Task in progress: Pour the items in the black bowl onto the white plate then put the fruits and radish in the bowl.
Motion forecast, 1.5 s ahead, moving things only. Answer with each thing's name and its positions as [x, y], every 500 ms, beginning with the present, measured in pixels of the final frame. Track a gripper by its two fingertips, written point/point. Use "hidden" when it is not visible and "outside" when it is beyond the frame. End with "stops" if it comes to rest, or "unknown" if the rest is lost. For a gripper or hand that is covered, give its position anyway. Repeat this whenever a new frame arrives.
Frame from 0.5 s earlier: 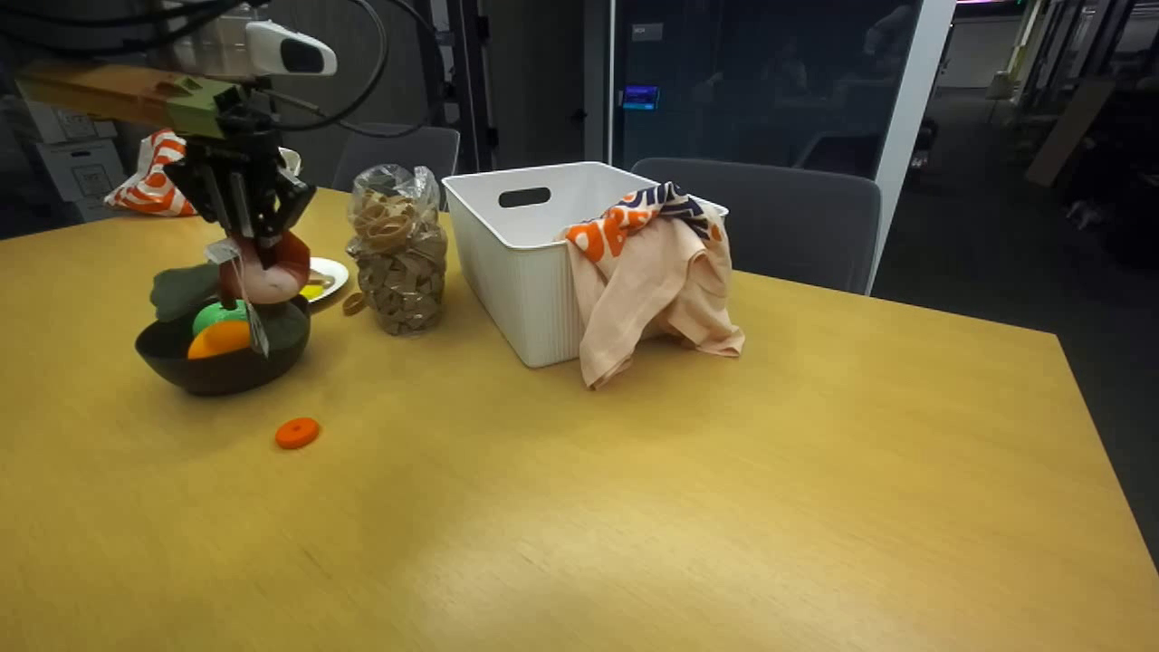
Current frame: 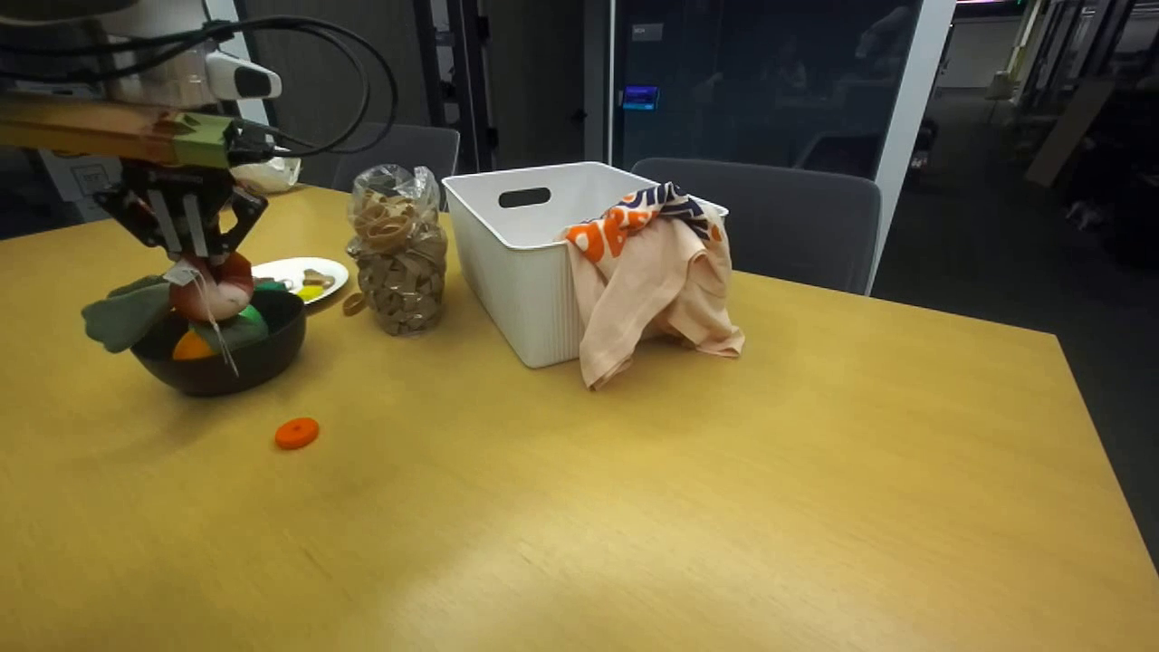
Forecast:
plush radish with green leaves: [179, 299] [203, 304] stops
gripper: [214, 284]/[201, 283] [238, 289]/[225, 290] [269, 292]/[216, 299] [273, 286]/[183, 286]

